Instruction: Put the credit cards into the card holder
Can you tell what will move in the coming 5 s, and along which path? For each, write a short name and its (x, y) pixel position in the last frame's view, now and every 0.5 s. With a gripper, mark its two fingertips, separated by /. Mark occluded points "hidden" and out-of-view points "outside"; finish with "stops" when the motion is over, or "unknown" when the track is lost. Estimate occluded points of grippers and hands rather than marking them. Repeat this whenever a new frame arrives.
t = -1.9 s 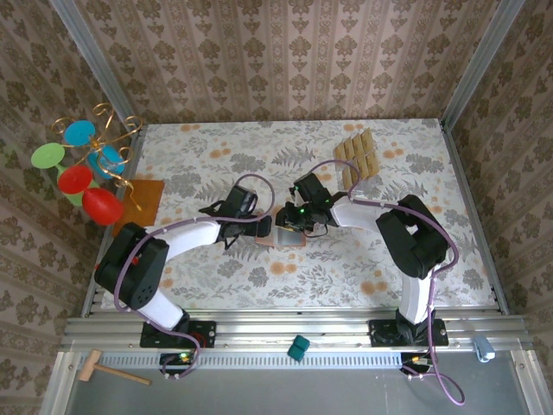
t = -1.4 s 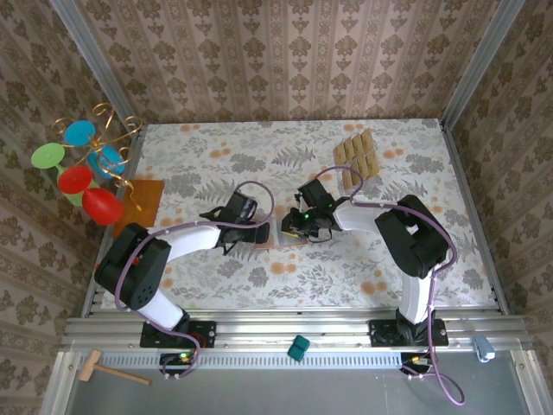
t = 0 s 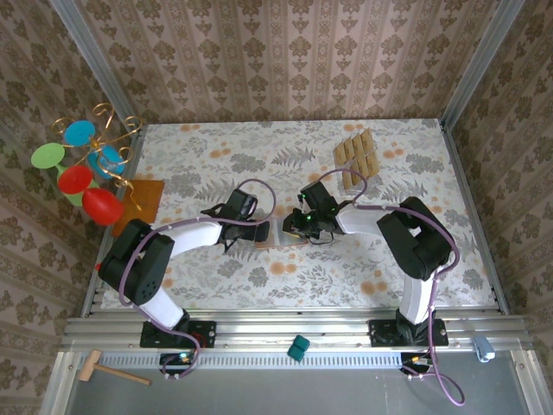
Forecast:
gold credit card: (347, 178) (347, 178) (347, 178) (347, 178) (347, 178) (347, 178) (347, 178) hidden hidden hidden (291, 226)
robot's left gripper: (234, 223)/(262, 229) (232, 216)/(261, 221) (234, 208)/(262, 209) (238, 204)/(266, 204) (238, 205)/(266, 205) (239, 206)/(267, 205) (239, 207)/(267, 206) (240, 207)/(267, 206) (240, 206)/(268, 206) (230, 209)/(259, 209) (232, 223)/(261, 225)
robot's right gripper: (284, 229)/(289, 231) (281, 214)/(286, 216) (312, 165)/(324, 169) (335, 161)/(347, 160) (342, 170)/(351, 169) (345, 175)/(353, 173) (347, 177)/(351, 177) (346, 177)/(347, 177) (346, 163)/(346, 163) (319, 186)/(320, 186) (295, 225)/(295, 225)

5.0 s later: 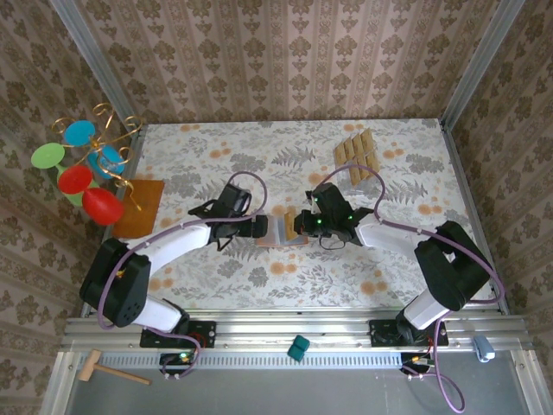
gold credit card: (291, 226) (288, 225) (285, 224) (293, 223) (297, 225) (301, 226) (303, 225) (297, 225) (290, 226) stops
robot's right gripper: (295, 225)/(296, 225) (289, 224)/(289, 224) (289, 224)/(289, 224) (299, 225)/(299, 225) (301, 227)/(302, 227) (306, 226)/(307, 226) (308, 226)/(308, 227) (297, 219)/(297, 219) (296, 226)/(297, 226) stops

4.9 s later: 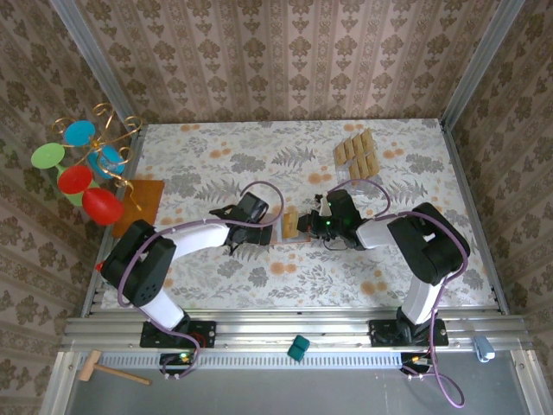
robot's right gripper: (296, 225)/(296, 225) (296, 225)/(297, 225) (296, 225)/(297, 225) (299, 219)/(299, 219) (307, 224)/(307, 224) (300, 220)/(300, 220) (293, 224)/(293, 224) (296, 223)/(296, 223) (296, 225)/(296, 225) stops

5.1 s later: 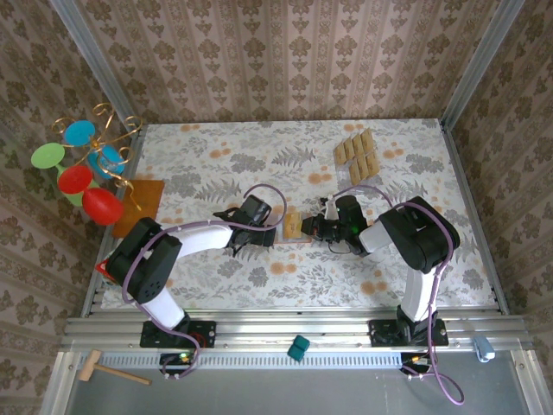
robot's left gripper: (238, 227)/(267, 233) (238, 227)/(267, 233) (238, 227)/(267, 233) (238, 226)/(266, 232) (233, 215)/(262, 221) stops

